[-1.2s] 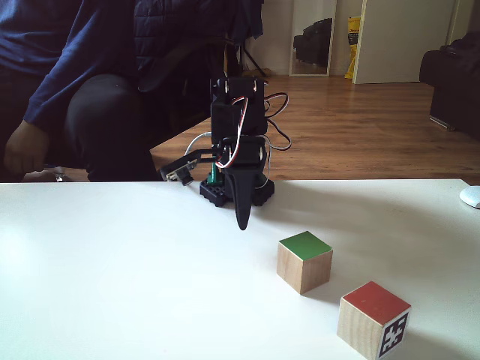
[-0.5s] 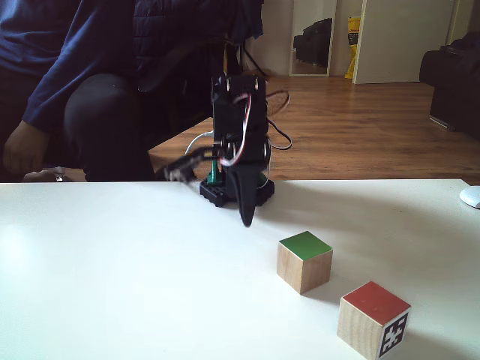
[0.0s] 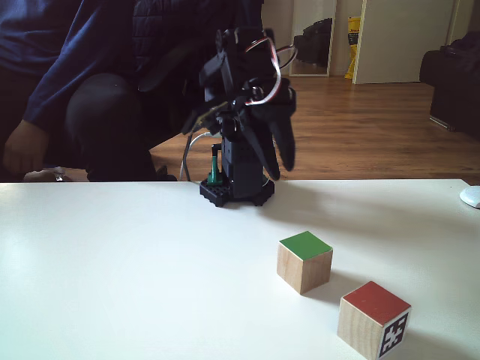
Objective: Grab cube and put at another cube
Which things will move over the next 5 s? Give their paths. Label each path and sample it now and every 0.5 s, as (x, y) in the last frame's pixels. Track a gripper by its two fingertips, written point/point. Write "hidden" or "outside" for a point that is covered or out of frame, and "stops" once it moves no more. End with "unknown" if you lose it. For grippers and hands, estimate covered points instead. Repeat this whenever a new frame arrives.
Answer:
green-topped wooden cube: (305, 262) (305, 262) (305, 262) (305, 262) (305, 262) (318, 247) (335, 229) (350, 218) (361, 236) (372, 255) (379, 268)
gripper: (277, 182)/(287, 175) (280, 200)/(314, 205) (292, 221)/(334, 247) (290, 245)/(330, 280) (290, 259)/(325, 294) (296, 261)/(318, 280) (307, 240)/(327, 258) (341, 218)/(365, 232) (363, 236)/(387, 253) (364, 260)/(387, 282) (365, 265)/(387, 288)

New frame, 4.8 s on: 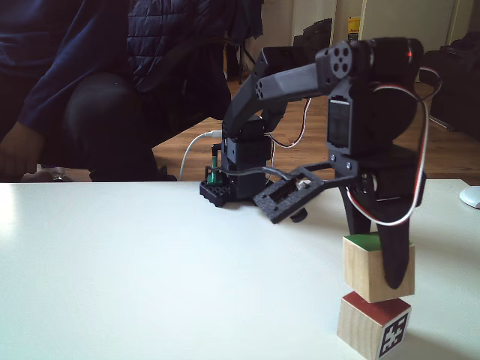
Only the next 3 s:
green-topped wooden cube: (379, 266) (380, 270) (381, 274) stops
gripper: (364, 263)/(387, 285) (363, 270)/(387, 295) (367, 267)/(411, 313) (362, 155)/(413, 162) (231, 176)/(230, 155) (233, 229)/(233, 229) (234, 229)/(234, 229)

